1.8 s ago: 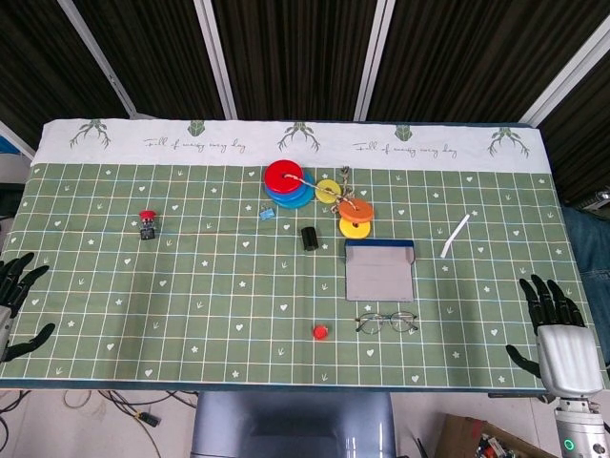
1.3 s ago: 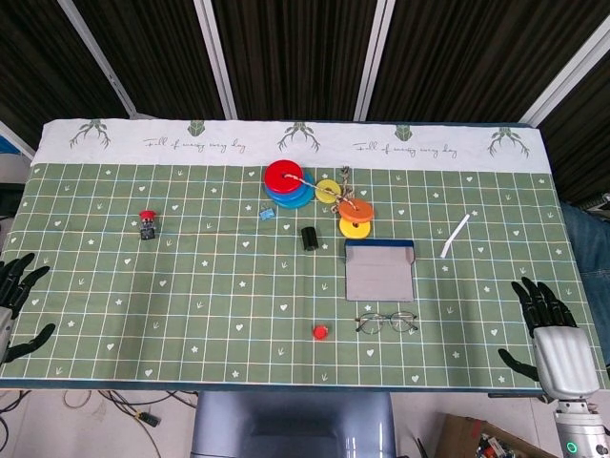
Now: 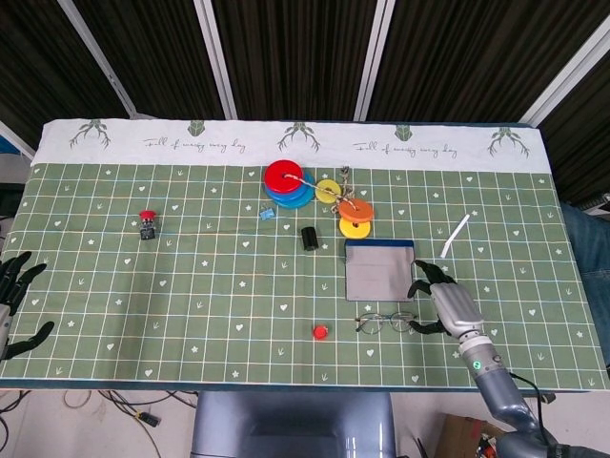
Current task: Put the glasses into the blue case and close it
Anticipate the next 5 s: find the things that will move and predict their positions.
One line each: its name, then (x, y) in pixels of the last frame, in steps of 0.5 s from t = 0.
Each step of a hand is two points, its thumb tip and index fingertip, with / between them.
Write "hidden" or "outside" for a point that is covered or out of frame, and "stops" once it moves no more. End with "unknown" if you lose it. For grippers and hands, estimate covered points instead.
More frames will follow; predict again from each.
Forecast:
wire-framed glasses: (387, 323) (387, 323) (387, 323) (387, 322) (387, 321) (387, 318) (385, 312) (385, 290) (382, 267) (378, 259) (377, 254)
right robot hand: (410, 323)/(409, 296) (397, 324)/(397, 304) (388, 323)/(389, 310) (386, 320)/(387, 312) (386, 319)/(387, 313) (386, 316)/(387, 312) (385, 310)/(386, 306) (386, 288)/(386, 283) (383, 266)/(383, 260) (379, 259)/(379, 253) (377, 253)/(377, 248)

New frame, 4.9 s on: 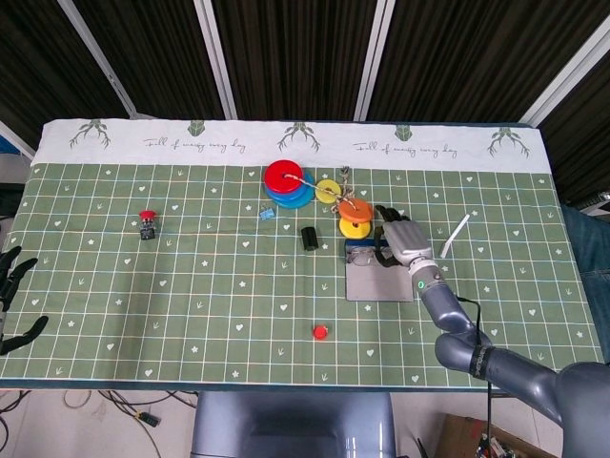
right robot hand: (376, 254)/(376, 248) (381, 252)/(380, 246) (382, 255)/(381, 249) (377, 255)/(372, 236) (381, 271)/(372, 236) (385, 289)/(375, 253) (386, 289)/(378, 255) (387, 286)/(378, 253) (388, 283)/(379, 250) (390, 281)/(381, 248) (392, 287)/(384, 247)

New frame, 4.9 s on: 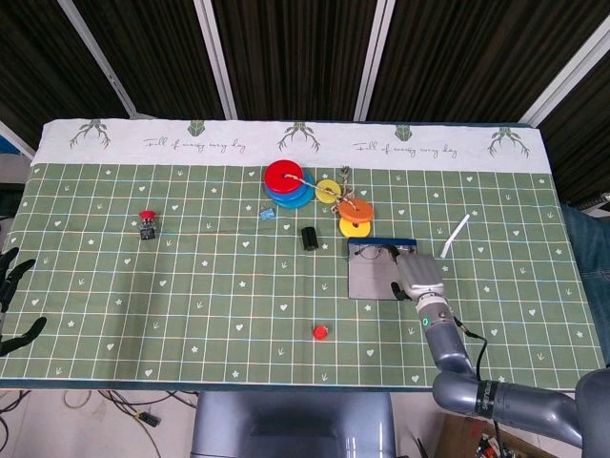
wire-framed glasses: (384, 251) (384, 251) (384, 251) (384, 251) (384, 251) (384, 251) (384, 251) (384, 250) (379, 242) (374, 236) (371, 233)
blue glasses case: (382, 268) (382, 268) (382, 268) (382, 268) (382, 268) (382, 268) (382, 268) (382, 266) (378, 257) (373, 247) (370, 239)
right robot hand: (393, 283)/(384, 246) (391, 303)/(381, 251) (392, 308)/(380, 261) (387, 307)/(378, 267) (386, 304)/(378, 268) (388, 302)/(380, 269) (388, 301)/(380, 270) (388, 299)/(381, 275) (387, 285)/(381, 268) (380, 273)/(374, 255) (377, 257)/(372, 240)

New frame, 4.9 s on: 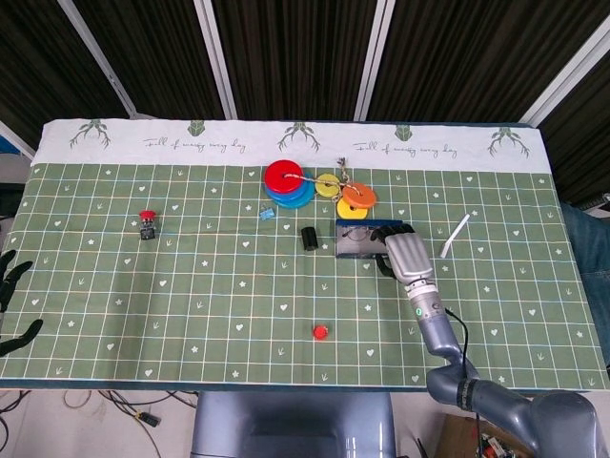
wire-framed glasses: (371, 233) (371, 233) (371, 233) (368, 247) (358, 274) (349, 275) (347, 269) hidden hidden hidden hidden
blue glasses case: (370, 239) (370, 239) (370, 239) (366, 253) (357, 276) (348, 276) (346, 269) (348, 266) (348, 262) stops
right robot hand: (377, 257)/(372, 239) (376, 257)/(373, 246) (374, 260)/(373, 254) (371, 273)/(370, 269) (364, 290)/(362, 283) (356, 283)/(353, 273) (355, 270)/(352, 256) (361, 266)/(352, 251) (359, 265)/(350, 247) (357, 266)/(350, 241) (371, 276)/(366, 220)

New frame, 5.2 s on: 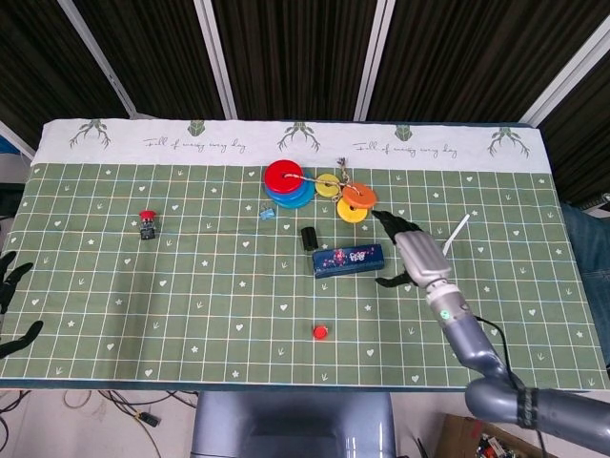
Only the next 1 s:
right robot hand: (376, 280)/(373, 212) (473, 331)/(483, 262) (507, 352)/(518, 284)

